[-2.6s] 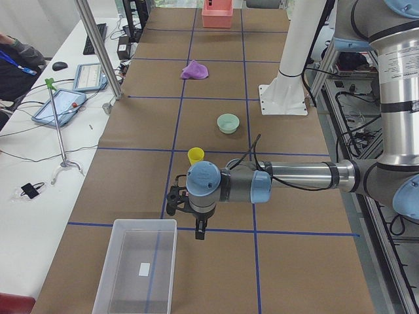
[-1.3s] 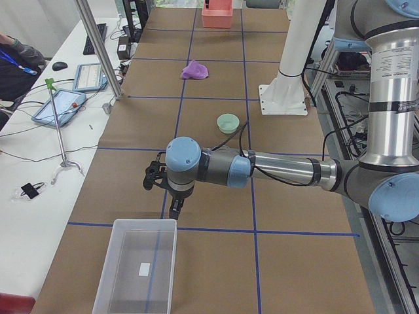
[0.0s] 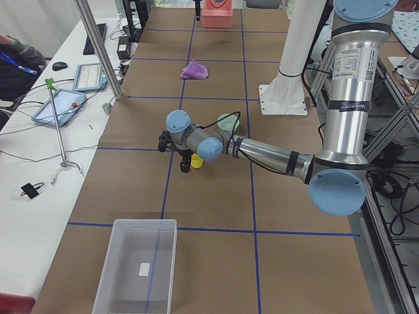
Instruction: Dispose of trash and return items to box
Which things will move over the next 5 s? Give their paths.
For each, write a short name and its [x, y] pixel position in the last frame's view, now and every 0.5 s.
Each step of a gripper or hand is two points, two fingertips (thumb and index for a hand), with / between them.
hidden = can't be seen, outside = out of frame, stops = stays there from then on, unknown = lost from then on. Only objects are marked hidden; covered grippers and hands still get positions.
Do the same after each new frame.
yellow cup: [196, 158] [196, 158] [196, 158] [194, 156] [191, 154] [189, 152] [178, 193] [165, 239] [153, 283] [154, 287] [155, 290]
robot's left gripper: [188, 170]/[193, 153] [188, 167]/[193, 150] [189, 169]/[193, 153] [191, 168]/[194, 160] [193, 159]/[193, 159] [175, 168]/[175, 167] [157, 220]/[158, 219] [148, 266]/[148, 265] [150, 295]/[150, 294] [153, 300]/[155, 295] [134, 294]/[145, 271]

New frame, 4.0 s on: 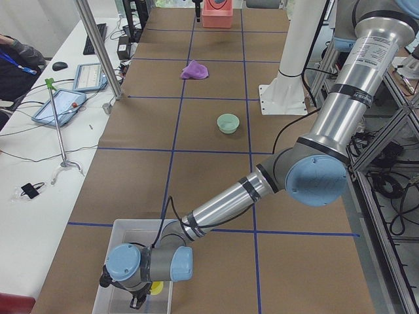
yellow cup: [153, 283] [154, 287] [155, 290] stops
pale green bowl: [228, 123] [228, 123] [228, 123] [228, 123] [228, 123] [228, 123] [228, 123] [228, 123] [228, 123] [226, 119] [223, 115]
robot's left gripper: [149, 294]/[150, 293] [153, 299]/[155, 295] [135, 295]/[146, 273] [115, 251]/[128, 225] [152, 175]/[159, 154] [203, 128]/[206, 111] [224, 128]/[229, 114] [222, 136]/[227, 123] [222, 134]/[226, 123] [225, 128]/[225, 127] [219, 120]/[219, 120]

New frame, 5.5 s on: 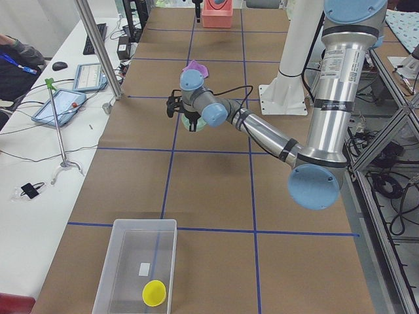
pale green bowl: [194, 121] [171, 166] [149, 211] [138, 239] [142, 245] stops
robot's left gripper: [193, 131]/[193, 131] [158, 182]/[158, 181] [135, 232]/[135, 232] [134, 258]/[134, 258] [140, 260]/[140, 259] [137, 265]/[141, 251] [118, 243]/[125, 218] [148, 219]/[155, 195] [177, 210]/[182, 187] [182, 211]/[187, 188] [182, 212]/[187, 189]
robot's right gripper: [199, 22]/[199, 15] [199, 22]/[199, 15] [199, 22]/[199, 15] [198, 21]/[198, 15] [198, 21]/[198, 15] [197, 21]/[197, 15] [197, 21]/[197, 15] [196, 22]/[197, 15] [193, 32]/[195, 25] [193, 51]/[195, 43] [195, 64]/[196, 57]

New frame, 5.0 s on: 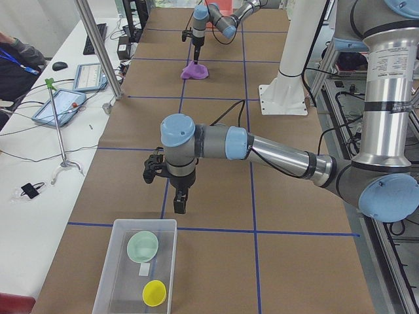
purple cloth: [194, 71] [193, 66] [192, 62] [192, 53] [201, 17] [210, 9] [215, 4] [214, 6] [214, 9] [213, 10] hidden
person's hand: outside outside outside outside outside outside outside outside outside [7, 24]/[5, 19] [19, 19]/[18, 15]
robot's left gripper: [182, 212]/[187, 189] [182, 212]/[187, 189] [182, 213]/[187, 190] [192, 223]/[195, 200] [194, 225]/[197, 201] [193, 224]/[196, 200] [193, 223]/[196, 199] [193, 223]/[196, 199] [193, 223]/[197, 200] [194, 223]/[197, 200] [195, 218]/[198, 194]
robot's right gripper: [195, 64]/[196, 57] [194, 64]/[195, 62] [192, 60]/[193, 60] [194, 40]/[194, 40] [201, 8]/[201, 8] outside outside outside outside [214, 1]/outside outside

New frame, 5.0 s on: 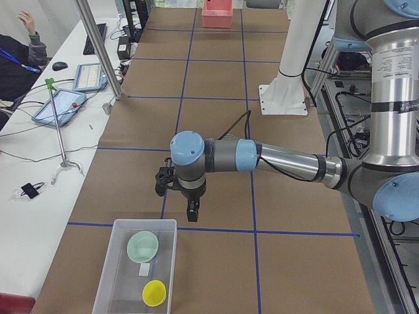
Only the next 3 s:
person's hand: [20, 18]/[18, 14] [10, 23]/[9, 19] [1, 27]/[0, 23] outside outside outside outside
robot's left gripper: [195, 219]/[198, 195] [200, 213]/[203, 189] stops

